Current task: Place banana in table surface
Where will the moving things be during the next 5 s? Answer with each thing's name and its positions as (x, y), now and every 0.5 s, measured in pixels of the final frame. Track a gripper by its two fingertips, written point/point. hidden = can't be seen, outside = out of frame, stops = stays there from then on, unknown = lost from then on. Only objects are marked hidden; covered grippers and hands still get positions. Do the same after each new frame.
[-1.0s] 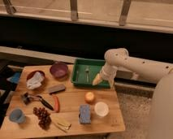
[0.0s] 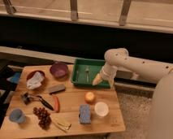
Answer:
robot's right gripper: (96, 84)/(111, 85) (96, 84)/(111, 85) (96, 84)/(111, 85) (93, 84)/(110, 84) (80, 92)/(96, 86) (70, 104)/(84, 93) (69, 105)/(83, 93) (56, 108)/(69, 94) (51, 113)/(62, 98) (51, 116)/(62, 101) (53, 121)/(64, 106)

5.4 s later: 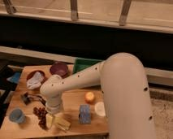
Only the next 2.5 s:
yellow banana peel: (62, 124) (61, 125) (60, 126) (65, 119) (71, 109) (77, 100)
robot's right gripper: (51, 126)/(63, 112) (51, 130)/(62, 117) (57, 124)/(60, 121) (61, 117)/(62, 116) (73, 101)/(74, 100) (75, 99)/(81, 95)

